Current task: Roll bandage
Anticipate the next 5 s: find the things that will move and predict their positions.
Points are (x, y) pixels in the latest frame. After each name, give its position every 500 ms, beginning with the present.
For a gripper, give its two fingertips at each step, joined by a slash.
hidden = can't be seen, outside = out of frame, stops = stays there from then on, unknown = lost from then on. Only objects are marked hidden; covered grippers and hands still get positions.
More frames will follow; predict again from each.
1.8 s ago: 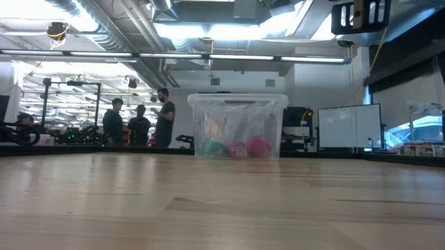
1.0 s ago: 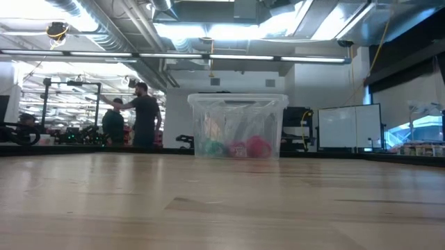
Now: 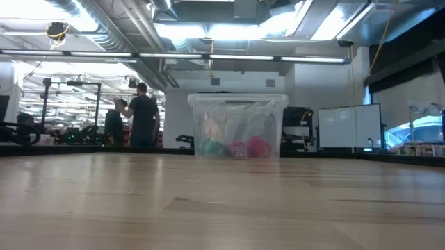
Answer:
green bandage roll: hidden (332, 3) (324, 8) (328, 9) (329, 11) (325, 9) (324, 7) (326, 17) (323, 32) (317, 40) (323, 25)
robot's left gripper: outside outside outside outside outside outside outside outside outside (282, 24)/(283, 23) (277, 46)/(279, 45)
robot's right gripper: outside outside outside outside (311, 17)/(286, 32) (302, 25)/(292, 31) (297, 15)/(286, 23) (315, 46)/(303, 50) (305, 63)/(295, 63) (304, 61)/(294, 62) (302, 53)/(292, 55)

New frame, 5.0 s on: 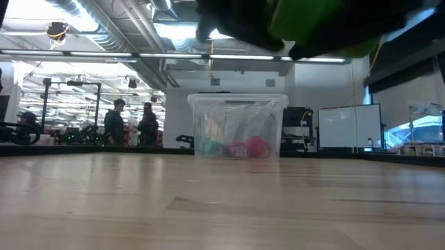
green bandage roll: (323, 25) (321, 30) (304, 58) (287, 85) (270, 113) (255, 133) (255, 150) (256, 153) stops
robot's left gripper: (277, 46)/(279, 45) (259, 8)/(260, 7) (285, 31)/(286, 30) (220, 57)/(220, 57) (221, 76)/(221, 77) (235, 93)/(236, 93) (247, 130)/(250, 130) (246, 142)/(248, 141) (245, 142)/(248, 141) (257, 116)/(260, 114) (240, 139)/(244, 135)
robot's right gripper: (302, 53)/(292, 55) (303, 55)/(293, 57) (299, 55)/(290, 57) (294, 67)/(287, 66) (266, 132)/(263, 129) (249, 129)/(247, 130) (266, 119)/(260, 121) (297, 114)/(285, 119) (289, 137)/(278, 136) (289, 163)/(277, 159) (287, 162)/(277, 159)

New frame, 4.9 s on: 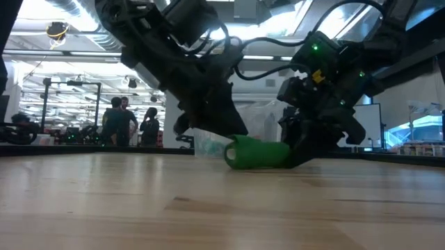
green bandage roll: (257, 153) (254, 154) (251, 154) (248, 153) (247, 153) (242, 152) (248, 153) (255, 154) stops
robot's left gripper: (241, 137)/(244, 135) (240, 142)/(244, 139) (228, 145)/(240, 132) (225, 139)/(236, 129) (224, 140)/(237, 130) (228, 152)/(243, 140) (220, 139)/(233, 128) (225, 156)/(239, 145) (234, 149)/(248, 136) (243, 150)/(251, 143) (246, 138)/(247, 138)
robot's right gripper: (287, 162)/(277, 159) (286, 161)/(277, 159) (284, 159)/(274, 157) (269, 131)/(259, 128) (274, 151)/(262, 146) (273, 149)/(261, 145) (272, 142)/(261, 138) (261, 137)/(251, 135) (262, 140)/(252, 138) stops

